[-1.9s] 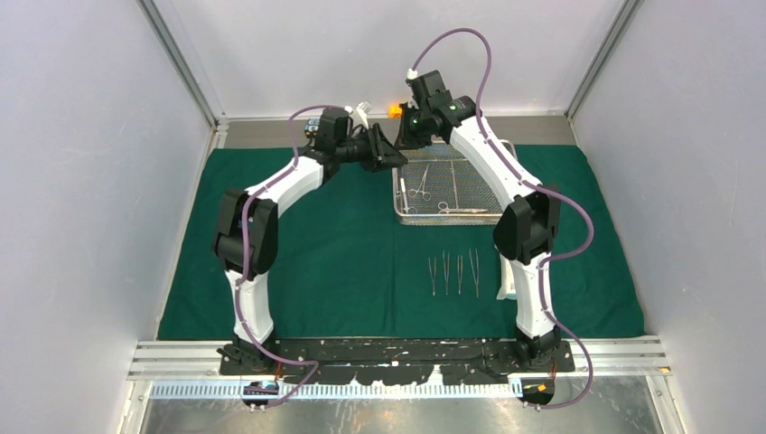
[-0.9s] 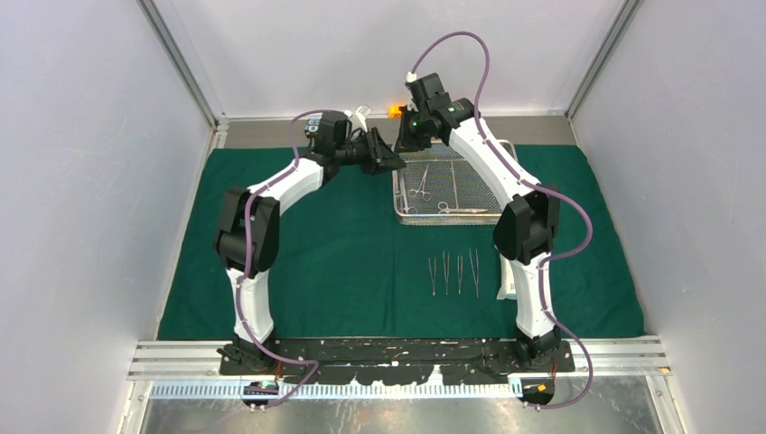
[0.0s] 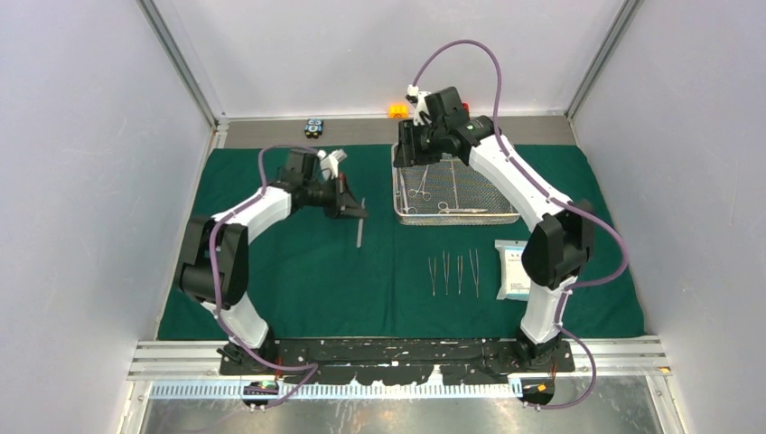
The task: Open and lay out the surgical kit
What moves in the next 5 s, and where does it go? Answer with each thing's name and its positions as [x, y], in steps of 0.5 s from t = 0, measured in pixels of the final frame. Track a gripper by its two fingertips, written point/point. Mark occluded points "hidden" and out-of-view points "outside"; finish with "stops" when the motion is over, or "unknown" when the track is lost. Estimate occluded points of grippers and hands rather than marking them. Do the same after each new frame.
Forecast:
flat metal scalpel handle: [360, 223] [315, 254] [302, 258] [297, 267] [303, 270] [301, 271] [297, 272] stops
robot's left gripper: [366, 215]/[366, 215] [320, 248]/[320, 247] [307, 253]/[307, 253] [301, 263]/[303, 262] [301, 264]/[303, 262] [298, 263]/[298, 263] [298, 265]/[298, 265] [296, 266]/[296, 265] [295, 265]/[297, 265] [292, 266]/[295, 266] [287, 250]/[292, 250]

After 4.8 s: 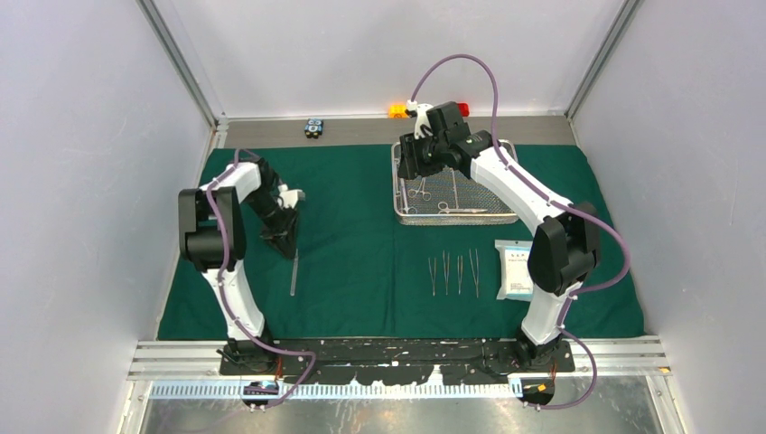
robot's left gripper: [288, 257]/[293, 256] [285, 238]/[290, 238] [284, 239]/[288, 238] [280, 239]/[284, 238] [277, 218]/[282, 218] [271, 192]/[286, 192] [276, 186]/[290, 185] [282, 186]/[295, 183] stops
robot's right gripper: [400, 175]/[413, 171] [400, 175]/[413, 171] [400, 177]/[414, 173] [401, 177]/[414, 173] [415, 168]/[430, 164] [426, 150]/[440, 148] [424, 161]/[435, 160] [423, 165]/[433, 164] [423, 168]/[431, 168] stops

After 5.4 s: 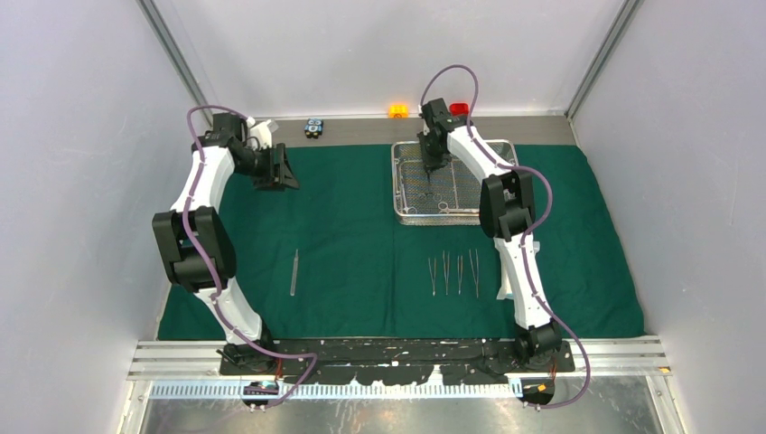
robot's right gripper: [426, 171]/[431, 170] [427, 175]/[432, 174] [429, 175]/[431, 175] [430, 173]/[430, 173] [430, 172]/[432, 172] [429, 180]/[437, 179] [428, 184]/[436, 182] [429, 188]/[438, 186] [430, 188]/[435, 187] [433, 186]/[435, 186] [440, 182]/[440, 182]

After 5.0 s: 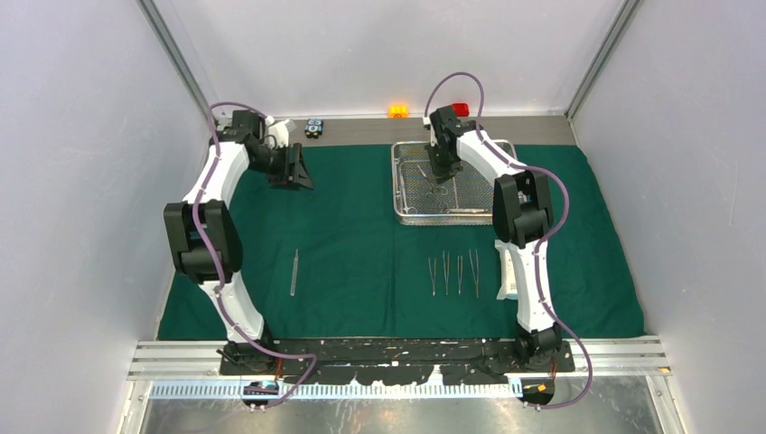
ring-handled steel forceps: [430, 181] [430, 181] [430, 182] [431, 184] [440, 180] [450, 176] stops
robot's right gripper: [440, 182]/[440, 182] [429, 186]/[439, 183] [428, 192]/[436, 189] [433, 192]/[436, 191] [446, 184]/[447, 184] [450, 182]/[453, 180] [450, 181]/[452, 181] [451, 180]/[451, 180] [454, 169]/[454, 169] [453, 173]/[458, 171] [458, 186]/[463, 184]

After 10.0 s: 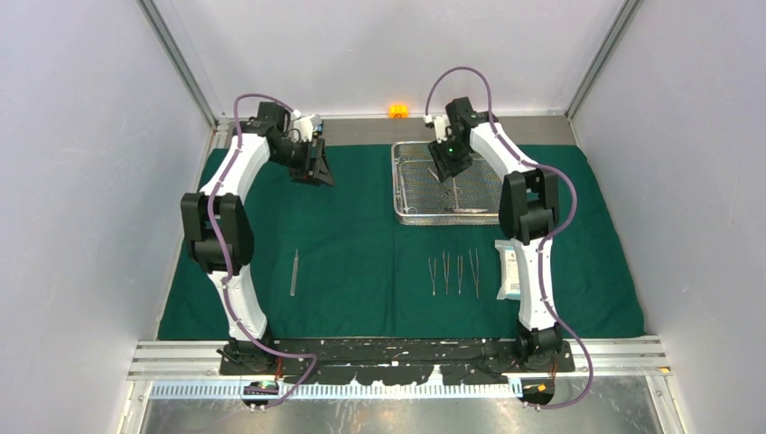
ring-handled steel forceps: [442, 183] [443, 185] [445, 186] [445, 186] [443, 185] [442, 185] [441, 186] [441, 187] [432, 175] [422, 173] [414, 175]
robot's left gripper: [321, 184]/[334, 183] [321, 184]/[334, 183] [321, 184]/[334, 183] [321, 184]/[334, 183] [321, 184]/[334, 183] [321, 184]/[334, 183] [321, 185]/[334, 183] [321, 185]/[334, 183] [332, 182]/[344, 182] [394, 156]/[402, 159] [414, 154]/[420, 159]
robot's right gripper: [441, 181]/[451, 176] [430, 179]/[440, 173] [434, 176]/[434, 176] [434, 175]/[434, 175] [431, 171]/[436, 169] [427, 166]/[434, 162] [426, 170]/[429, 168] [428, 169]/[428, 169] [430, 154]/[430, 154] stops

